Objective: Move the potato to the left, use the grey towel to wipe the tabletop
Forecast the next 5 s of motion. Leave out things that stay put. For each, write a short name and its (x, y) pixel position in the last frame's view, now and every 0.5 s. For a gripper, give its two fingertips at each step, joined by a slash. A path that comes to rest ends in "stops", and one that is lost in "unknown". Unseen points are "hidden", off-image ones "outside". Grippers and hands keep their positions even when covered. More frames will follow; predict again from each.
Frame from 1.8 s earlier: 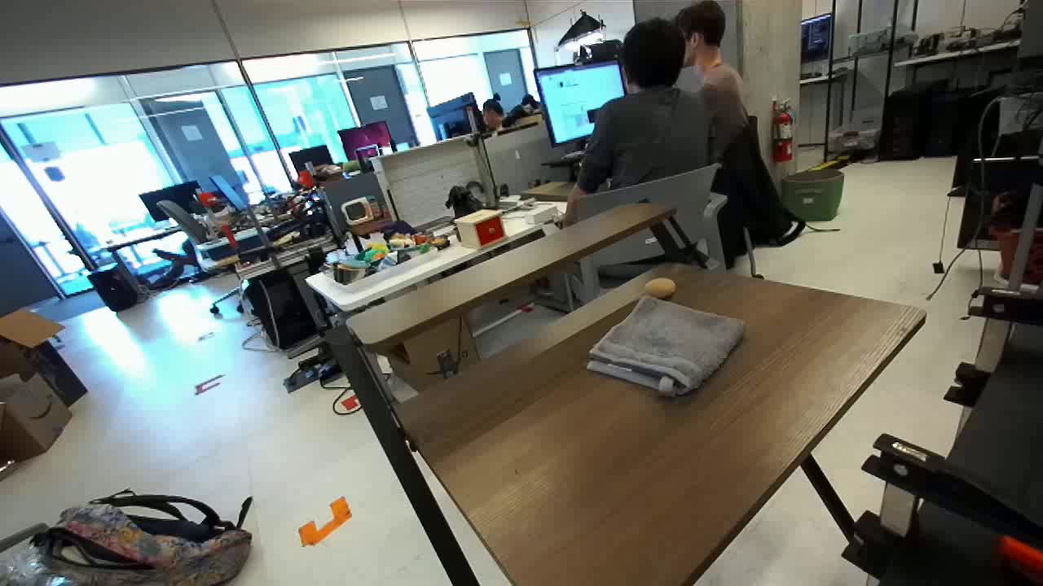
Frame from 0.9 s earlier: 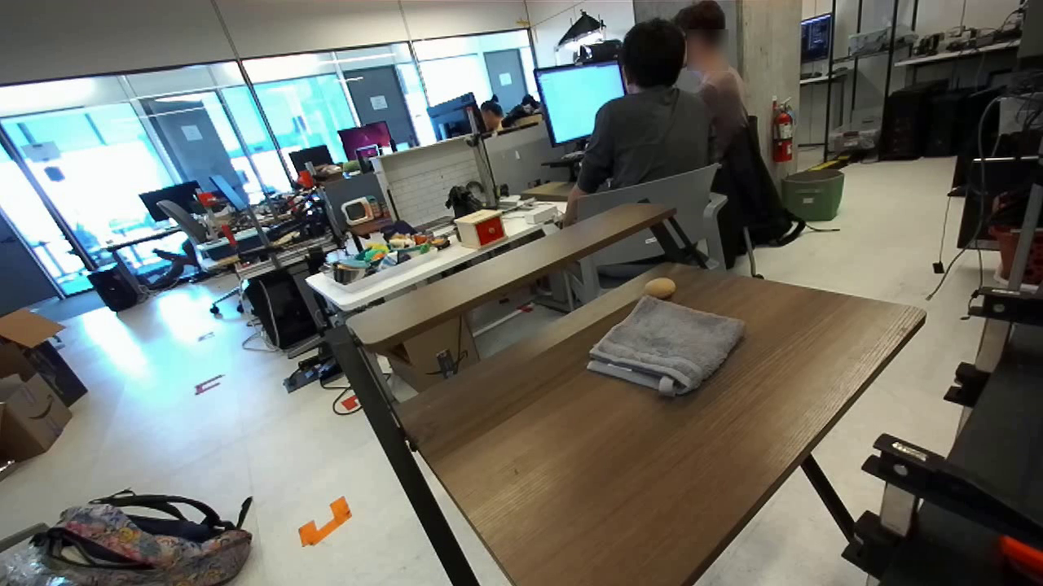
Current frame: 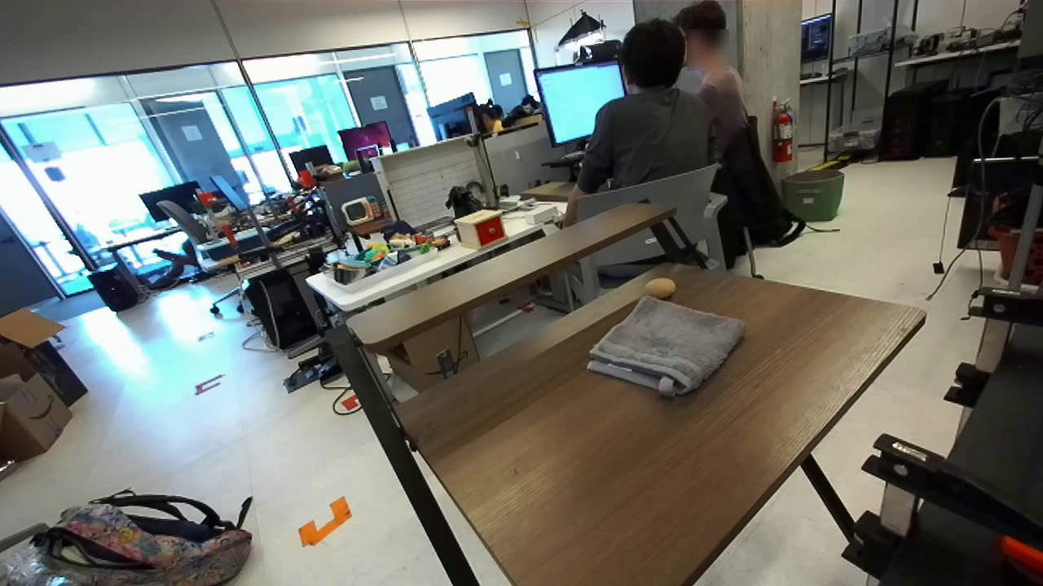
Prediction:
gripper: outside outside outside (770, 42)/(682, 31) (725, 116)/(650, 108) (715, 124)/(643, 115) (701, 185)/(643, 173) (717, 214)/(661, 205) (765, 171)/(702, 174) (808, 150)/(742, 158) (764, 154)/(712, 162)

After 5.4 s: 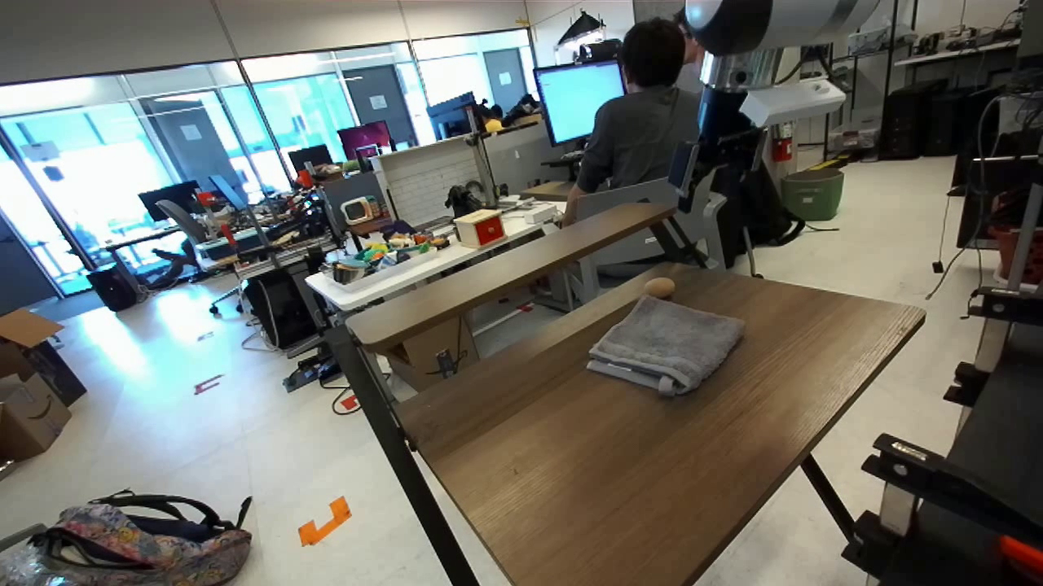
tan potato: (660, 288) (660, 288) (660, 288) (660, 288) (660, 288) (660, 288) (660, 288) (653, 288) (629, 284) (574, 287) (540, 331)
gripper: (728, 197)/(687, 211) (724, 205)/(684, 219) (699, 234)/(657, 248) (680, 261)/(637, 275) (680, 269)/(636, 282) (680, 270)/(635, 281) (684, 282)/(639, 291) (672, 290)/(646, 295) (635, 291)/(626, 292) (563, 275)/(554, 275) (541, 343)/(531, 343)

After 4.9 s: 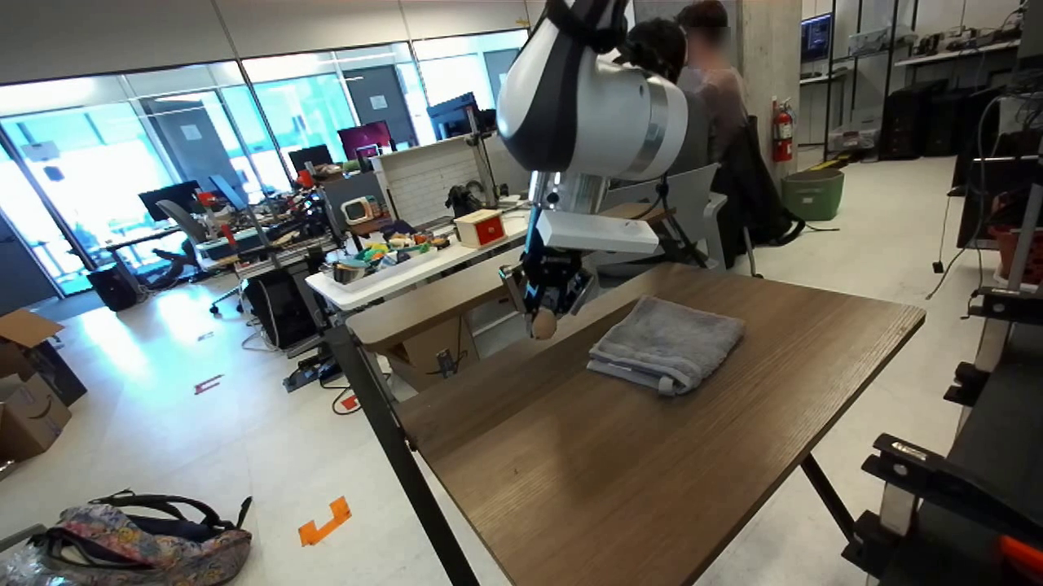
tan potato: (543, 324) (524, 370) (511, 333) (518, 328) (536, 347) (550, 366) stops
gripper: (543, 334)/(533, 334) (524, 380)/(513, 382) (510, 338)/(500, 339) (518, 337)/(508, 337) (559, 344)/(523, 346) (629, 304)/(573, 314) (686, 266)/(634, 286) (664, 278)/(612, 293) (708, 314)/(656, 333) (701, 308)/(649, 326) (690, 328)/(638, 346)

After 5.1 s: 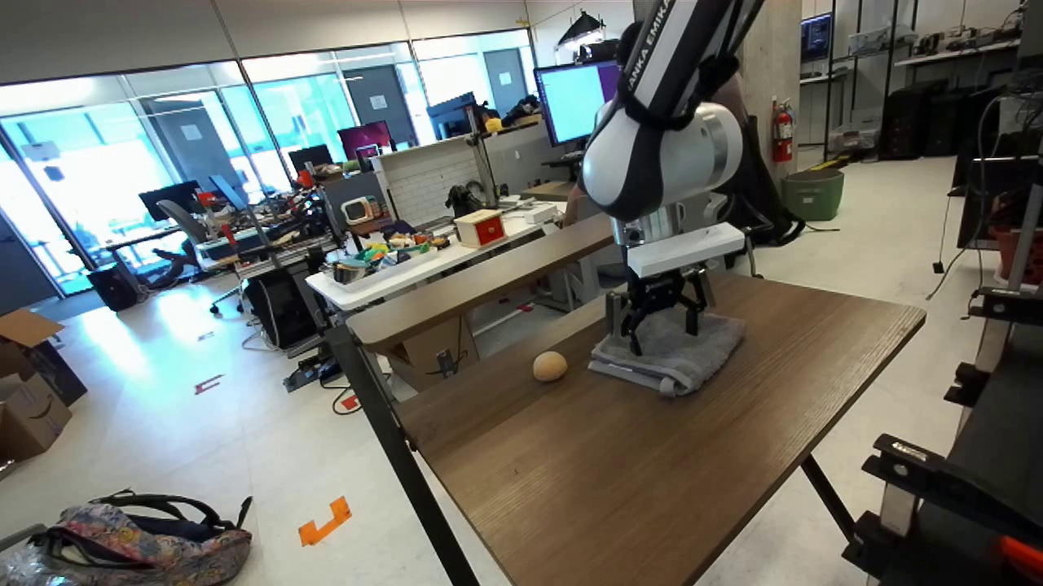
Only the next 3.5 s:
folded grey towel: (667, 347) (676, 331) (691, 306) (706, 302) (727, 311) (713, 312) (691, 309) (693, 309)
gripper: (692, 335)/(641, 353) (704, 336)/(651, 353) (723, 305)/(673, 319) (730, 304)/(681, 322) (750, 302)/(703, 327) (731, 307)/(682, 325) (716, 317)/(670, 332) (715, 316)/(669, 330)

